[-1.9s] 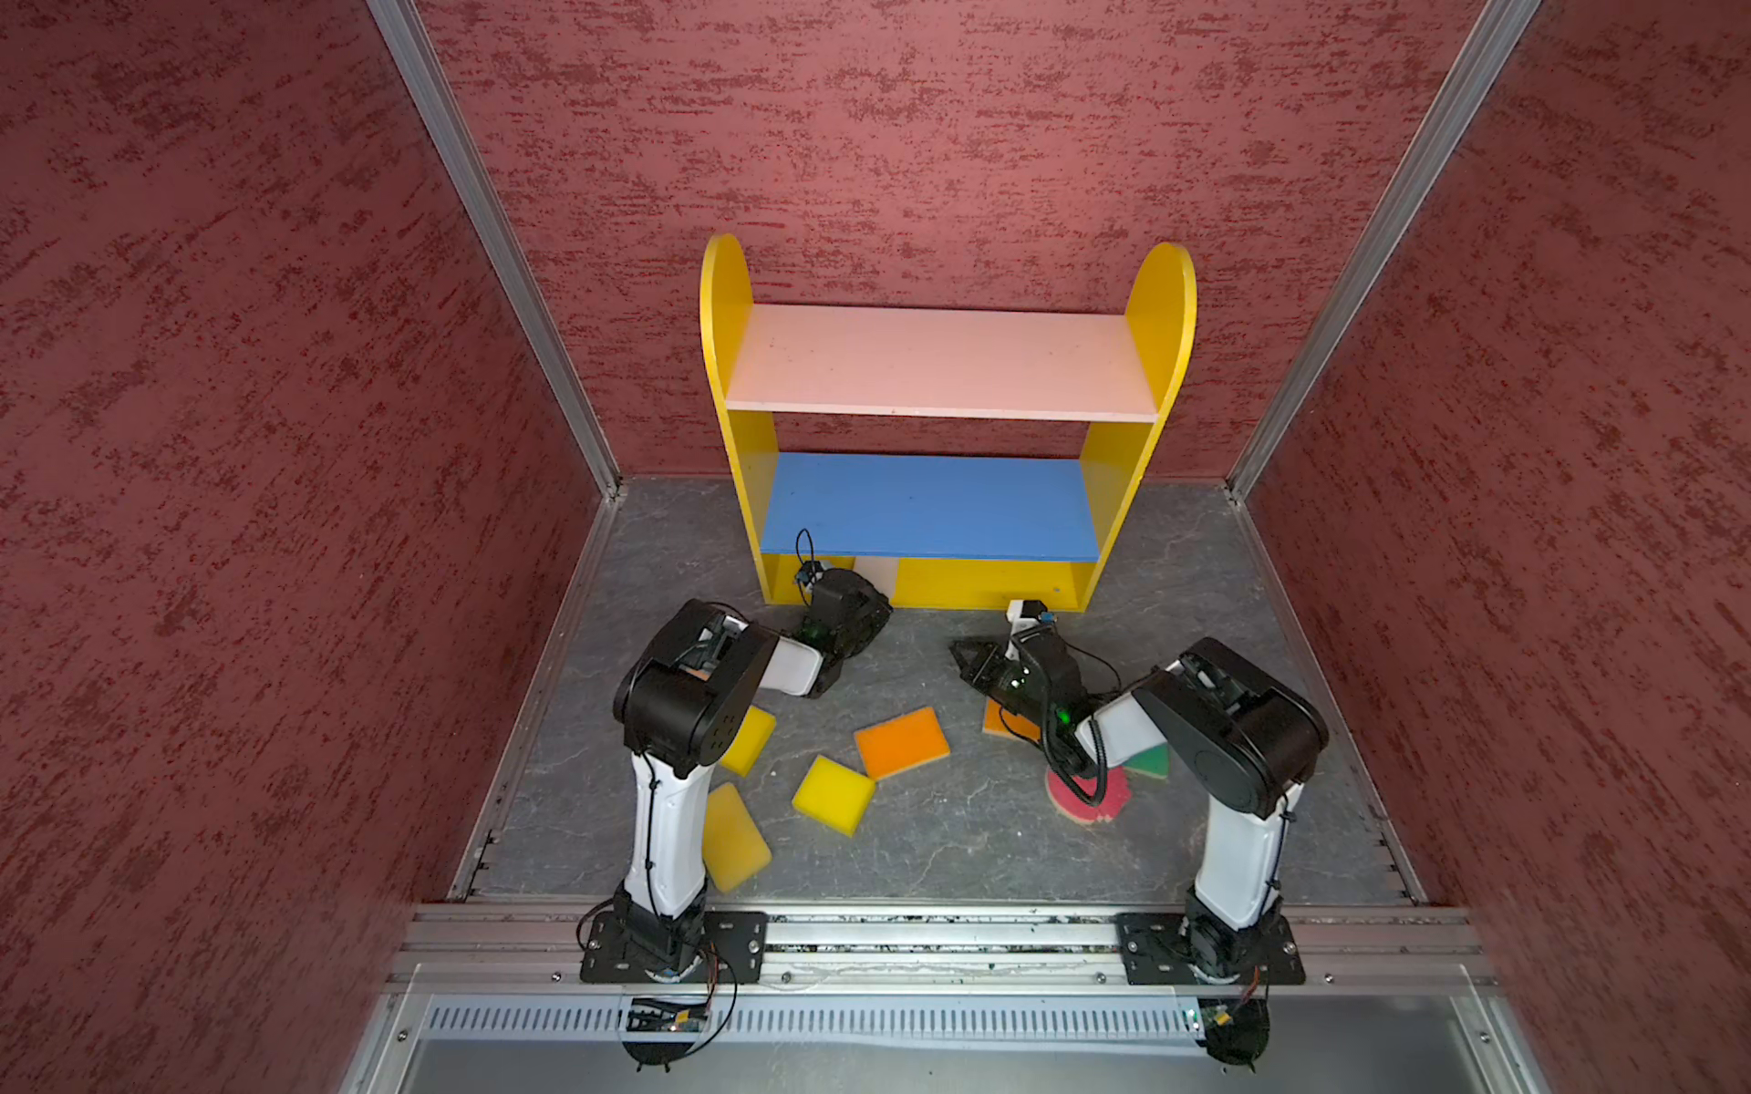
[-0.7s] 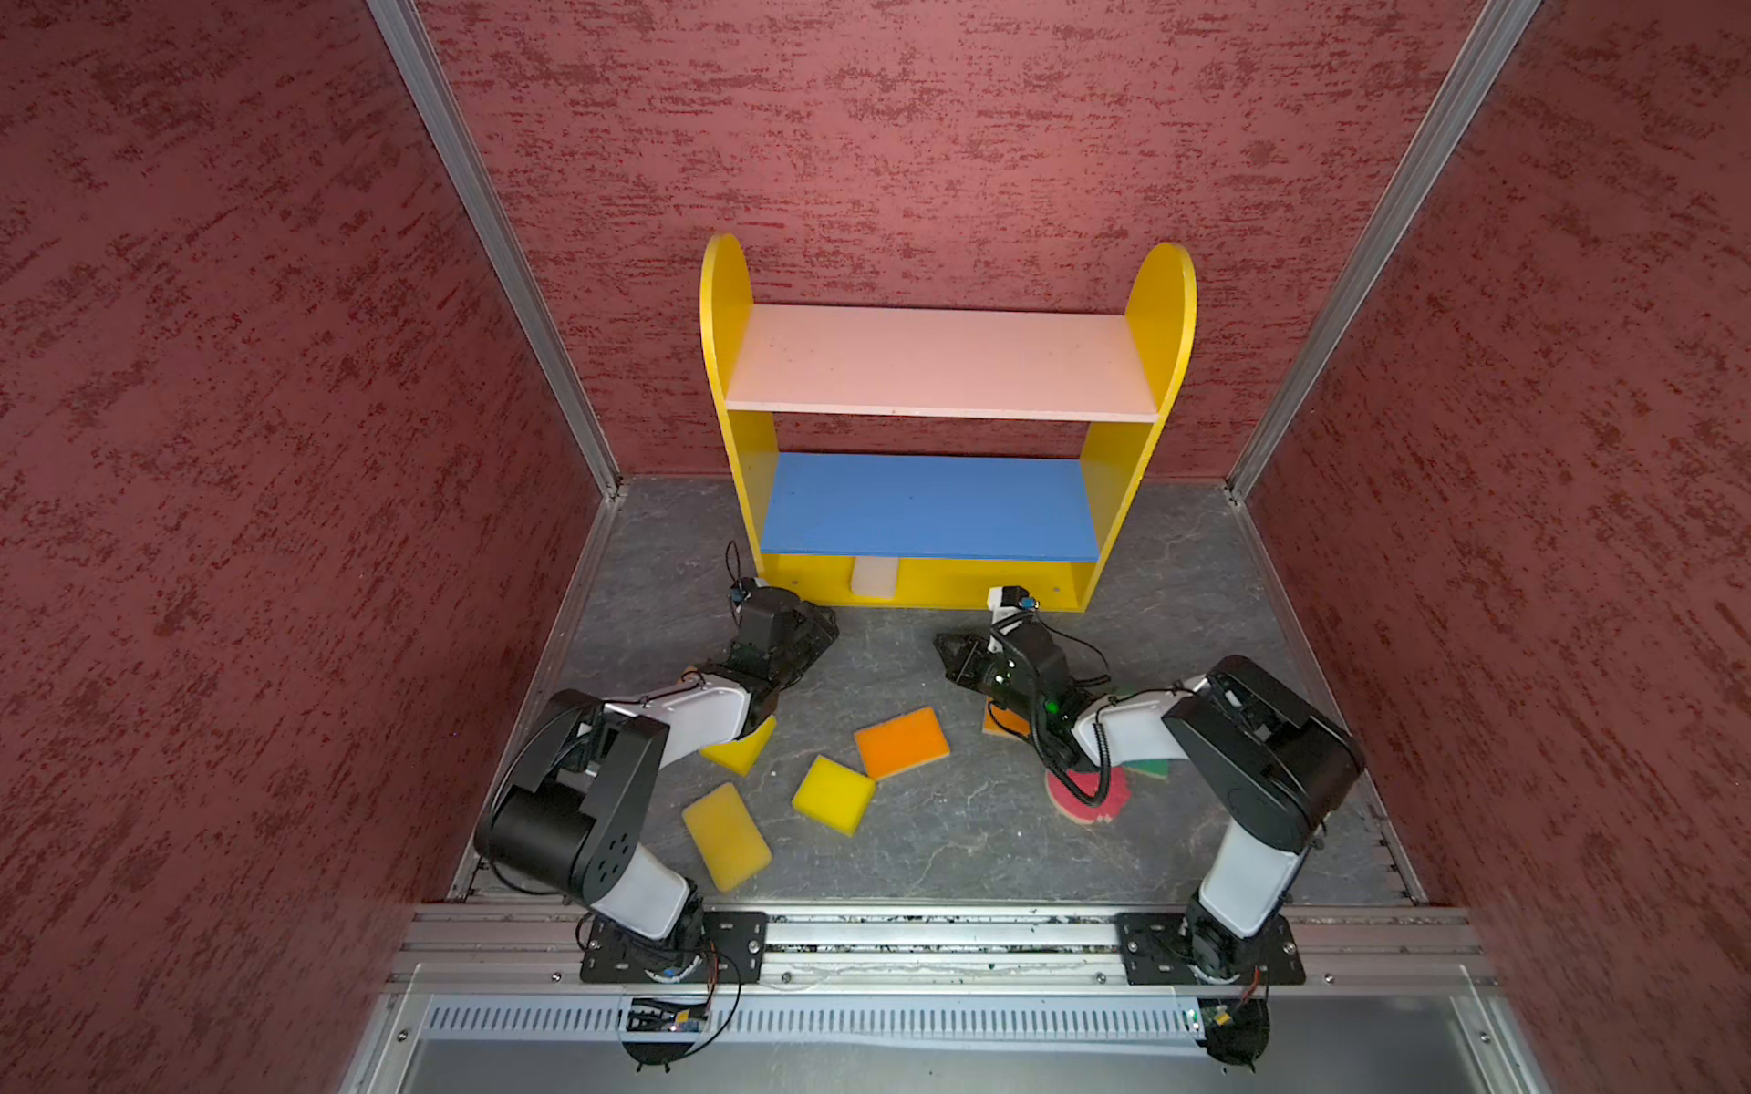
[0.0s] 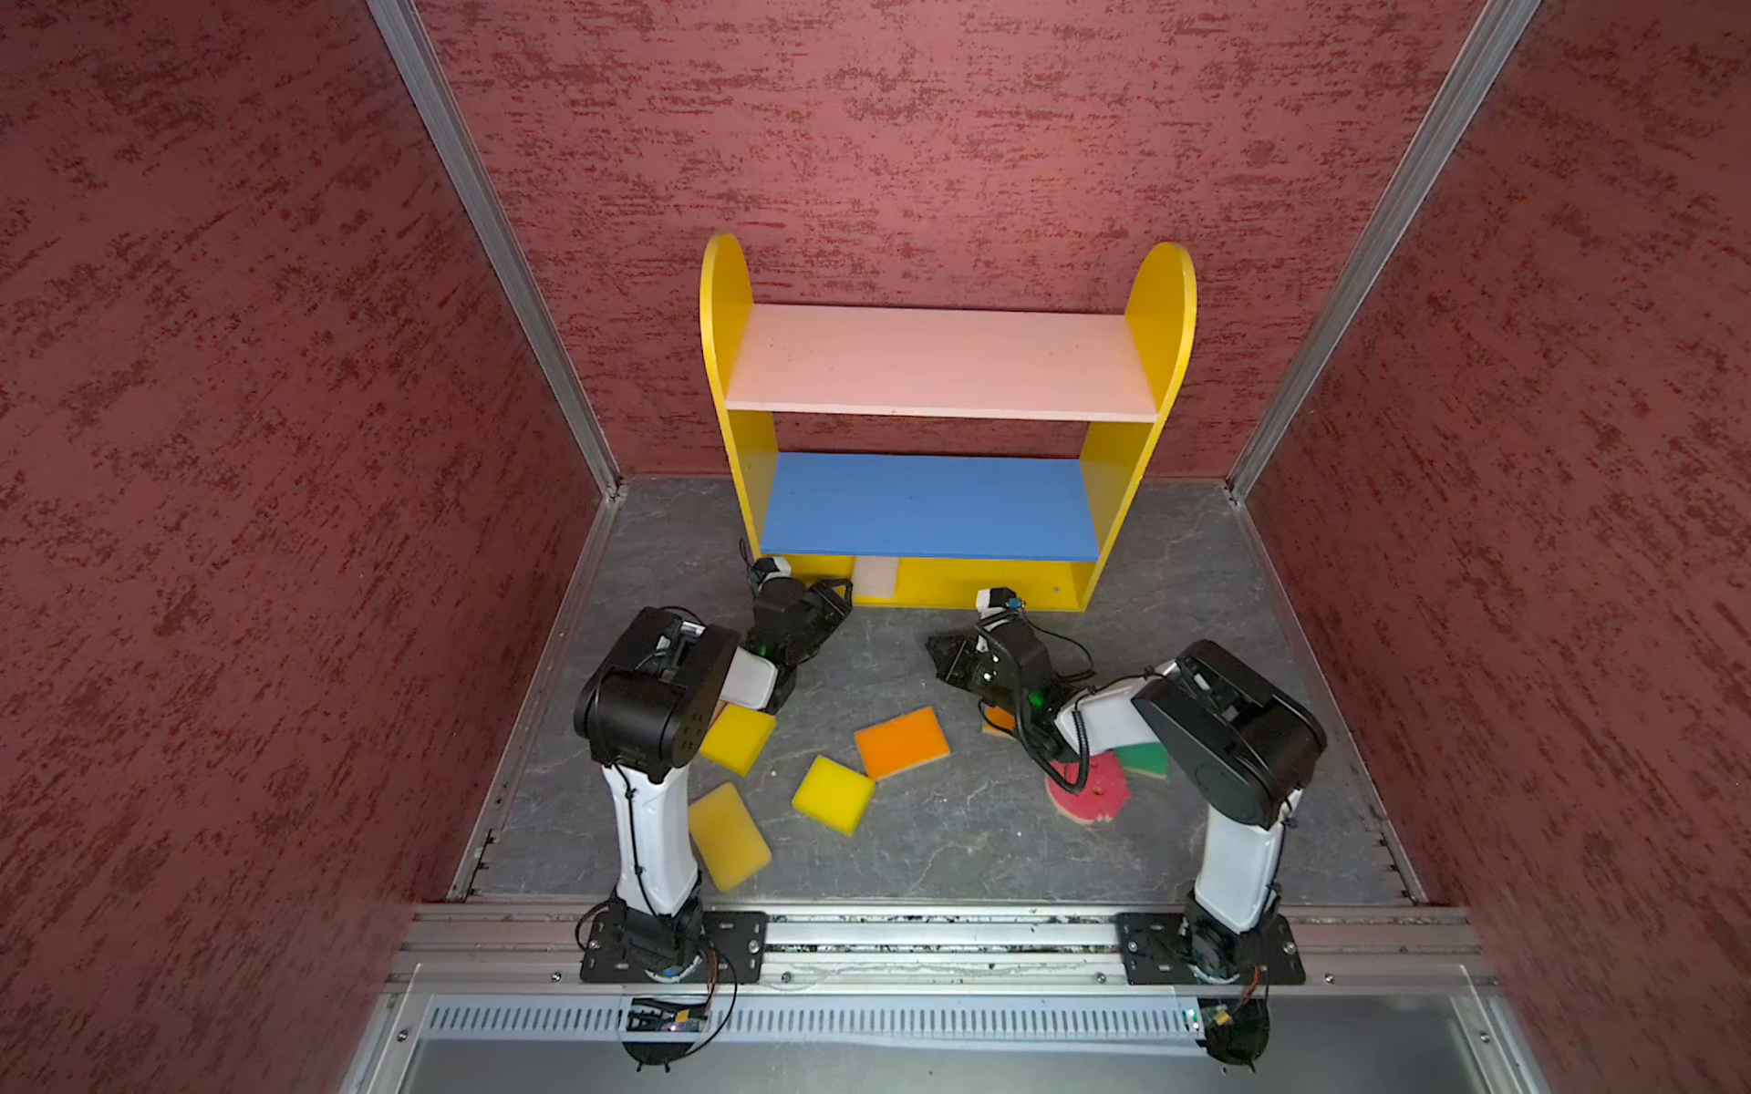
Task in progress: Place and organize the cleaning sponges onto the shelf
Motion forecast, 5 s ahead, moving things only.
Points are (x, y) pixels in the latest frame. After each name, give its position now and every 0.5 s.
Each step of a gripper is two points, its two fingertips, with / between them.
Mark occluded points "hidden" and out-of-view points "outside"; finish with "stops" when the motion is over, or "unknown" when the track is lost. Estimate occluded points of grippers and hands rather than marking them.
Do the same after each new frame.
robot's left gripper: (837, 598)/(850, 582) (843, 592)/(855, 578) (855, 587)/(863, 578) (861, 587)/(867, 582) (864, 594)/(873, 584) (854, 587)/(865, 576) (823, 609)/(844, 594) (812, 694)/(847, 675) (837, 721)/(868, 705) (835, 703)/(864, 684) (721, 695)/(759, 662)
robot's right gripper: (930, 641)/(933, 643) (928, 646)/(932, 648) (930, 645)/(934, 647) (930, 648)/(935, 650) (935, 656)/(939, 658) (934, 652)/(939, 655) (930, 666)/(943, 668) (943, 773)/(966, 766) (908, 785)/(929, 781) (899, 727)/(920, 724) (876, 734)/(898, 721)

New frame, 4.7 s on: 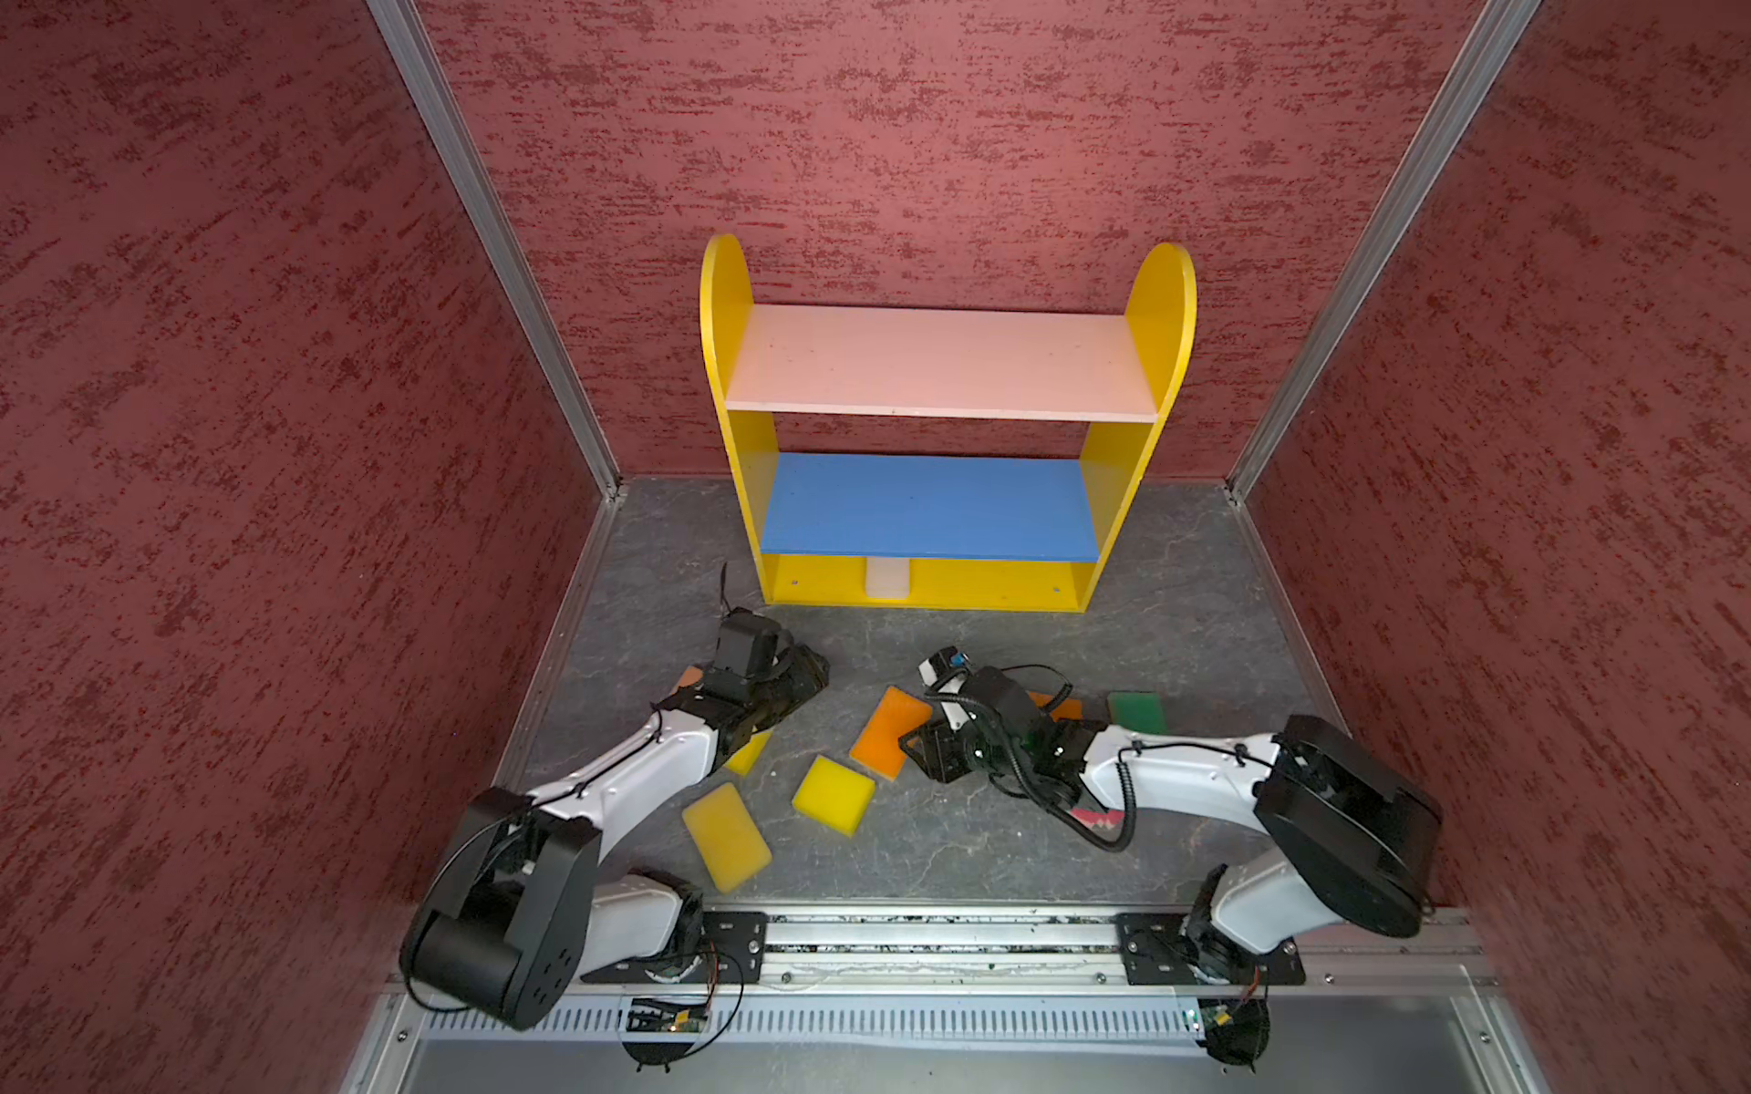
peach sponge: (692, 703) (696, 706) (708, 700) (735, 678) (761, 656) (816, 667) (873, 658) (897, 649) (898, 644) (909, 644) (924, 645)
robot's left gripper: (799, 686)/(828, 664) (680, 713)/(724, 666) (637, 736)/(668, 687) (673, 717)/(680, 705) (679, 658)/(680, 656) (791, 671)/(793, 670) (848, 666)/(850, 664) (873, 658)/(875, 656) (872, 651)/(874, 649) (867, 652)/(875, 642) (844, 663)/(877, 630)
robot's right gripper: (901, 744)/(923, 735) (848, 730)/(870, 716) (833, 731)/(855, 717) (839, 737)/(861, 723) (840, 732)/(863, 719) (875, 679)/(899, 672) (887, 692)/(915, 690) (881, 682)/(904, 689) (887, 676)/(911, 686) (887, 673)/(887, 673) (919, 663)/(919, 663)

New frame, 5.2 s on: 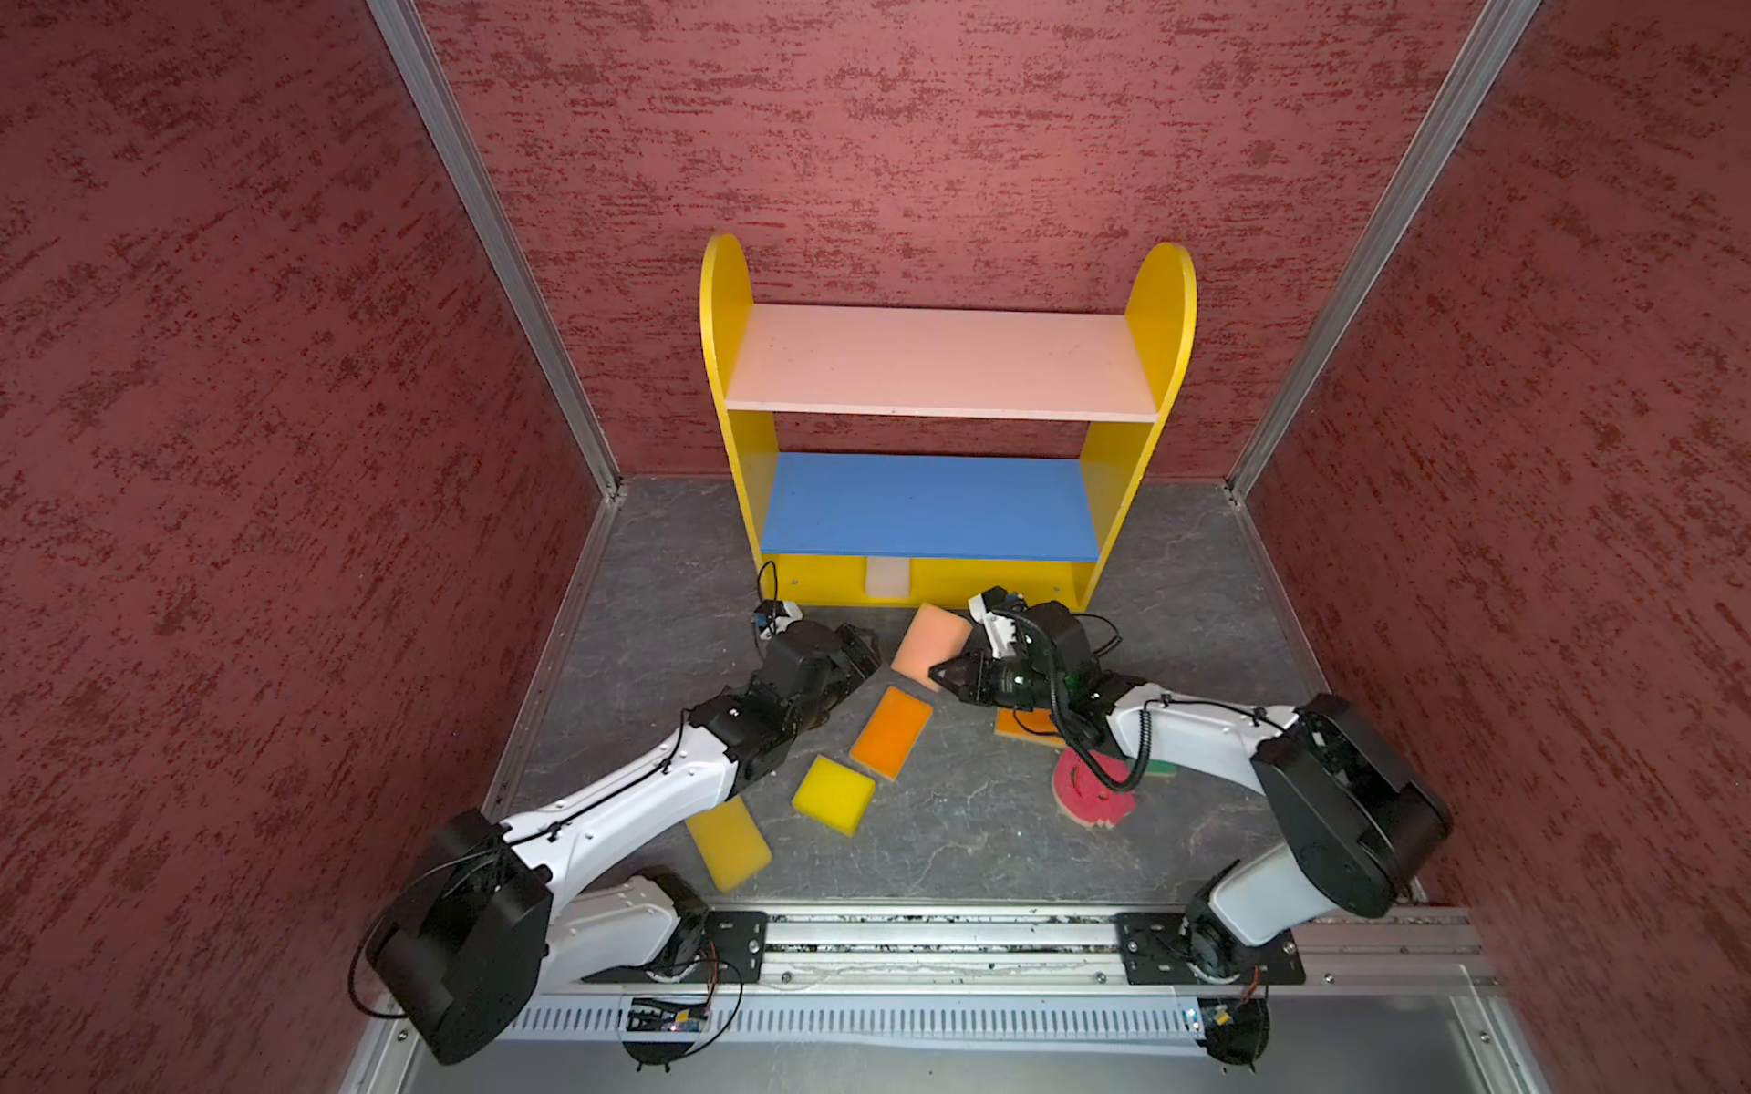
peach sponge: (930, 645) (924, 646) (917, 647) (911, 648) (909, 643) (920, 638) (933, 629) (947, 614) (960, 599) stops
robot's left gripper: (839, 670)/(875, 636) (880, 674)/(918, 645) (909, 639)/(915, 633) (900, 630)/(901, 628) (894, 626)/(896, 625) (888, 629)/(895, 622) (830, 627)/(856, 600) (802, 651)/(832, 620) (810, 658)/(843, 627) stops
robot's right gripper: (929, 674)/(929, 674) (932, 705)/(932, 705) (925, 680)/(925, 680) (935, 682)/(947, 687) (918, 673)/(929, 680) (916, 671)/(918, 673) (954, 650)/(955, 651) (954, 634)/(956, 635) (962, 628)/(965, 630) (957, 614)/(977, 625) (992, 636)/(999, 639)

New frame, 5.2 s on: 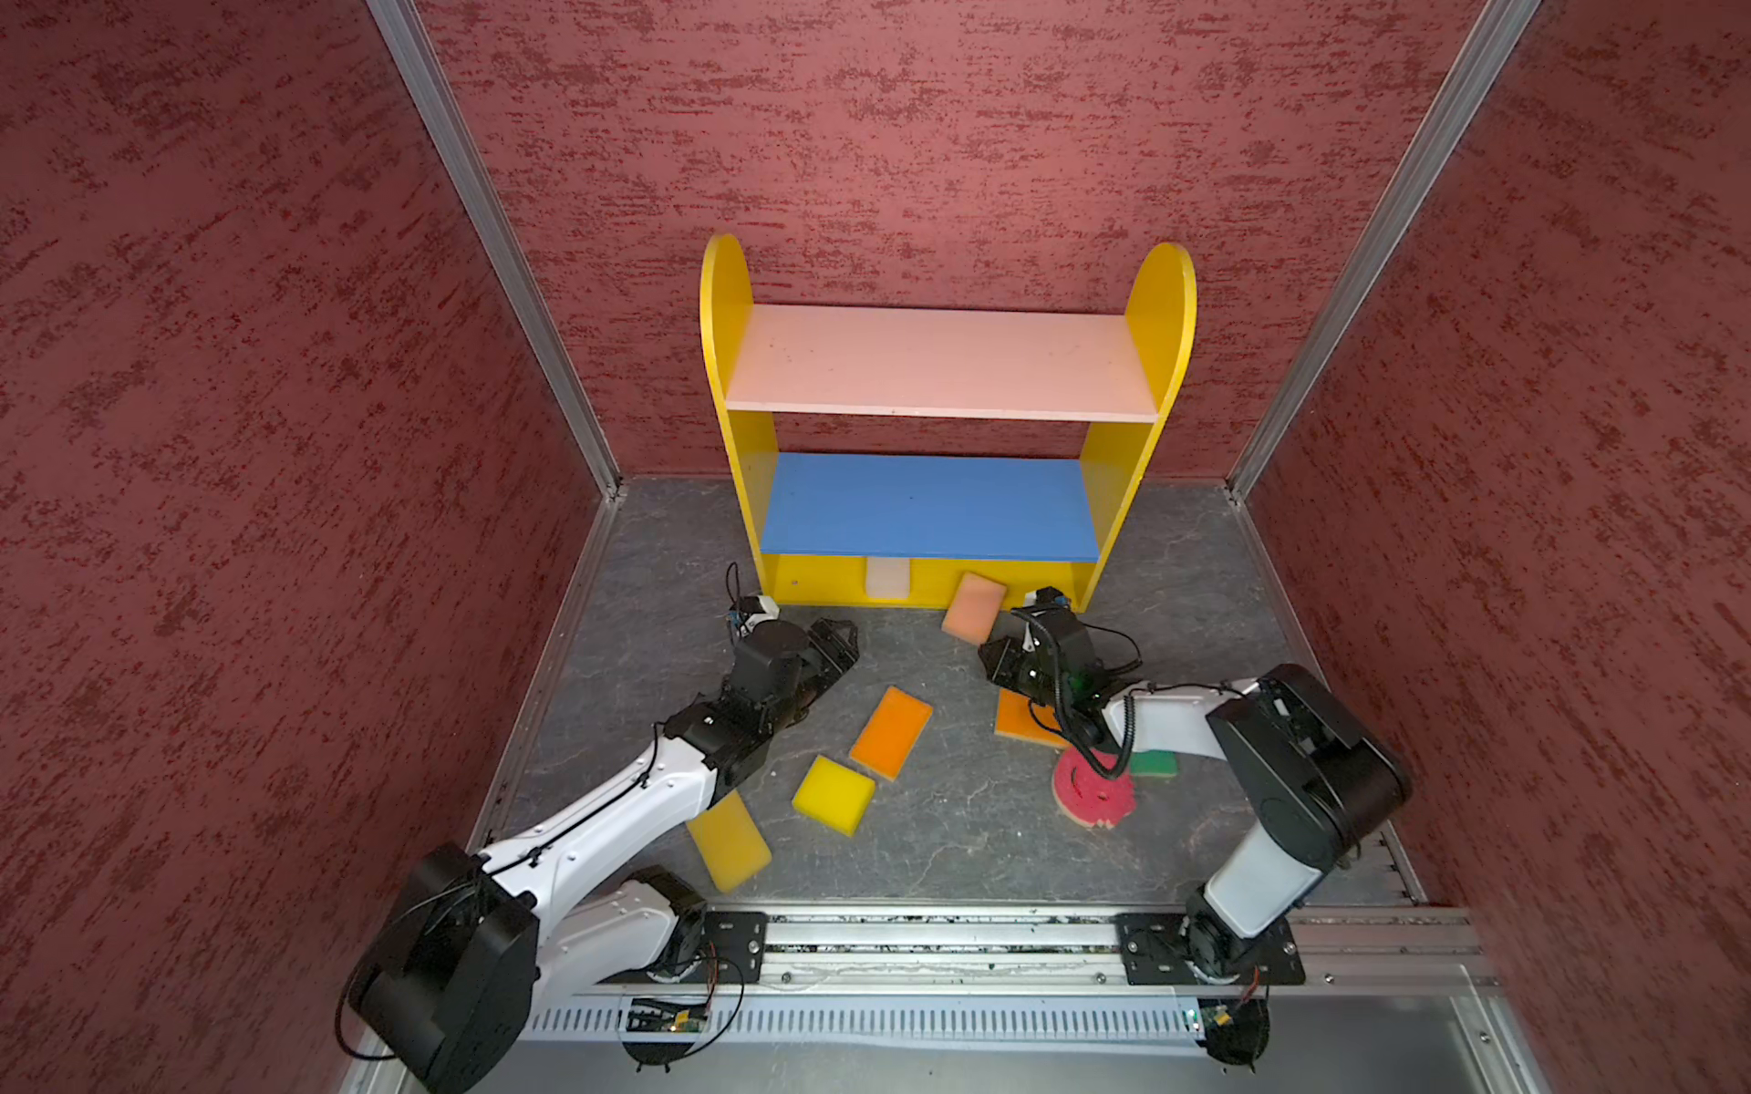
robot's right gripper: (980, 650)/(986, 653) (967, 644)/(980, 650) (973, 612)/(988, 621) (966, 606)/(981, 615) (977, 629)/(977, 629) (966, 619)/(966, 619) (960, 605)/(960, 605) (959, 596)/(959, 596) (964, 606)/(964, 606) (994, 604)/(994, 604) (1006, 607)/(1008, 609)

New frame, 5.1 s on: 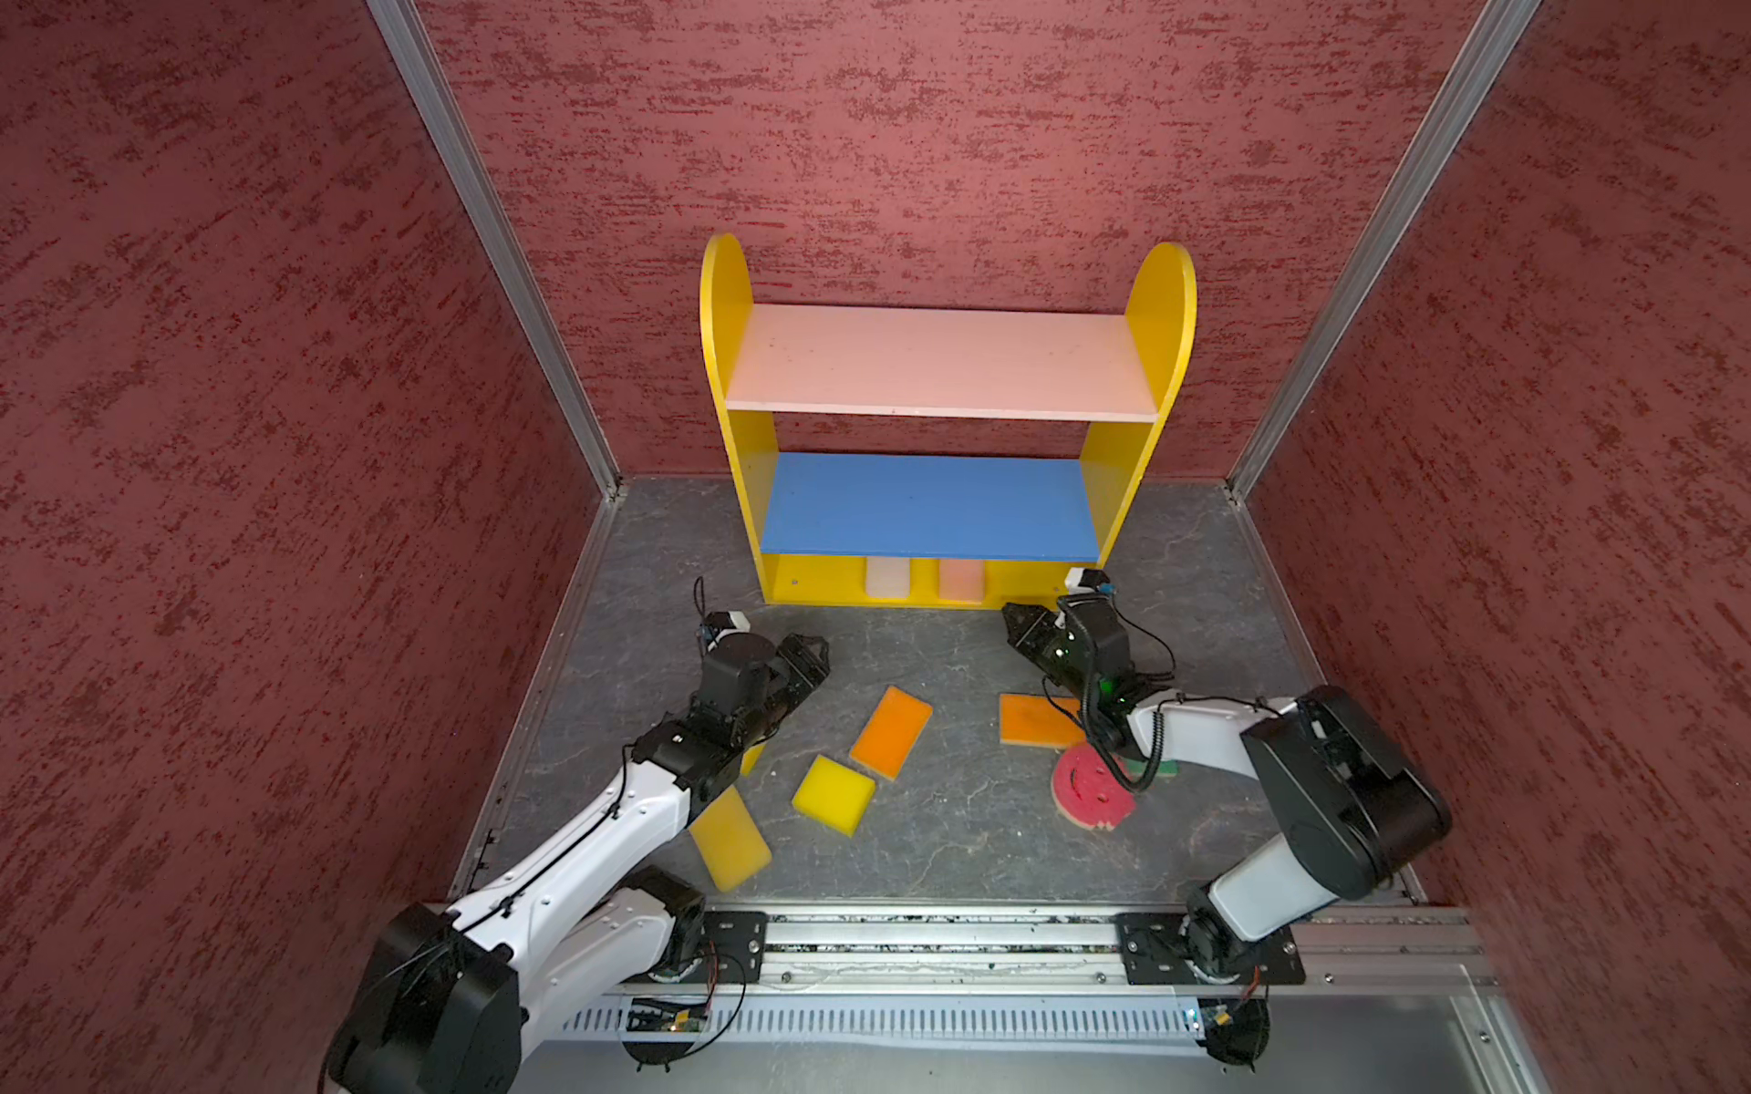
green sponge: (1144, 736) hidden hidden (1141, 733) (1135, 727) (1095, 703) (1051, 658) (1045, 620) (1050, 600) (1033, 587) (1031, 585)
orange sponge: (1040, 719) (1040, 719) (1040, 719) (1040, 719) (1040, 719) (1029, 721) (1008, 720) stops
robot's left gripper: (792, 676)/(824, 643) (731, 679)/(769, 637) (731, 670)/(777, 624) (736, 664)/(781, 619) (744, 664)/(788, 620) (747, 668)/(789, 622) (751, 668)/(794, 623) (747, 667)/(790, 622) stops
robot's right gripper: (1002, 610)/(1006, 613) (1006, 656)/(1032, 662) (1070, 715)/(1111, 734) (1137, 714)/(1182, 755) (1148, 750)/(1171, 779) (1116, 724)/(1119, 727) (1077, 679)/(1077, 679) (1072, 642)/(1072, 642) (1070, 624)/(1070, 624) (1060, 599)/(1065, 608) (1058, 613)/(1058, 615)

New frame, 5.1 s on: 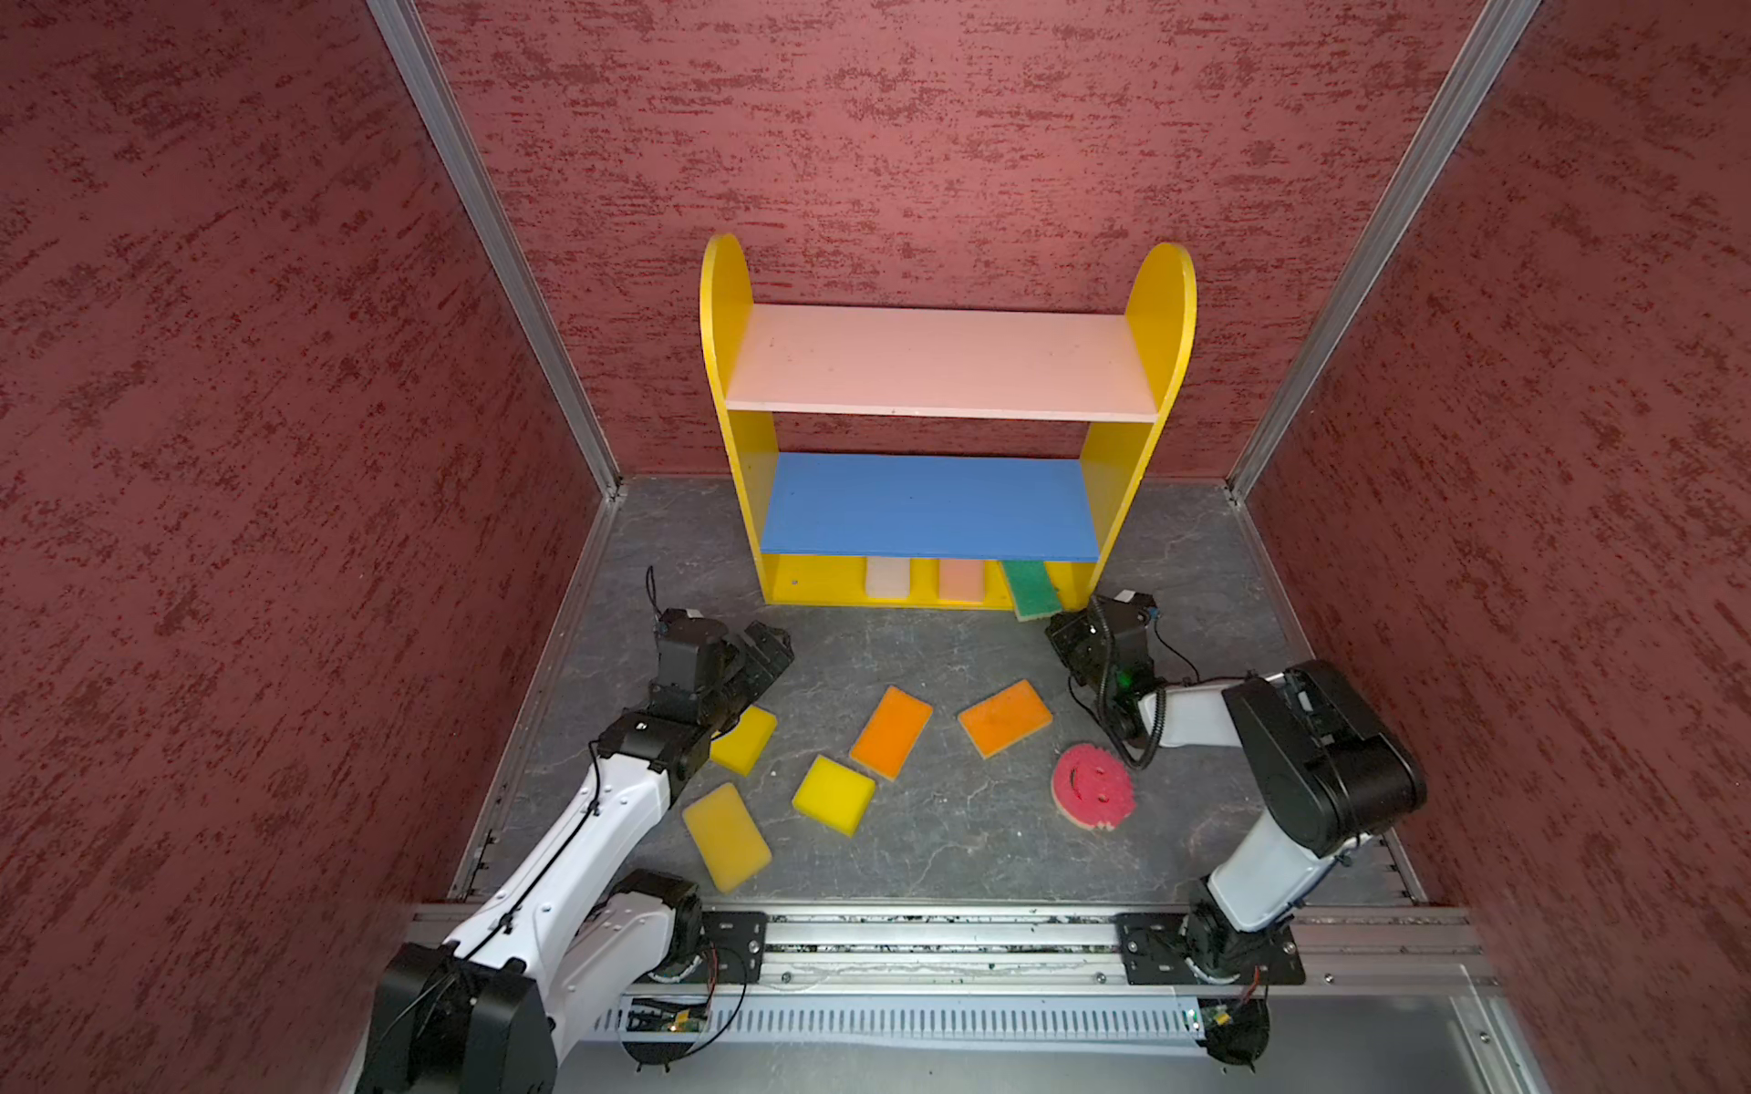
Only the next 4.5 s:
robot's right gripper: (1053, 618)/(1053, 619) (1038, 628)/(1043, 636) (1026, 618)/(1029, 623) (1024, 615)/(1027, 620) (1034, 611)/(1037, 617) (1030, 602)/(1033, 608) (1042, 624)/(1044, 629) (1155, 632)/(1160, 641) (1081, 632)/(1082, 633) (1058, 615)/(1062, 619)

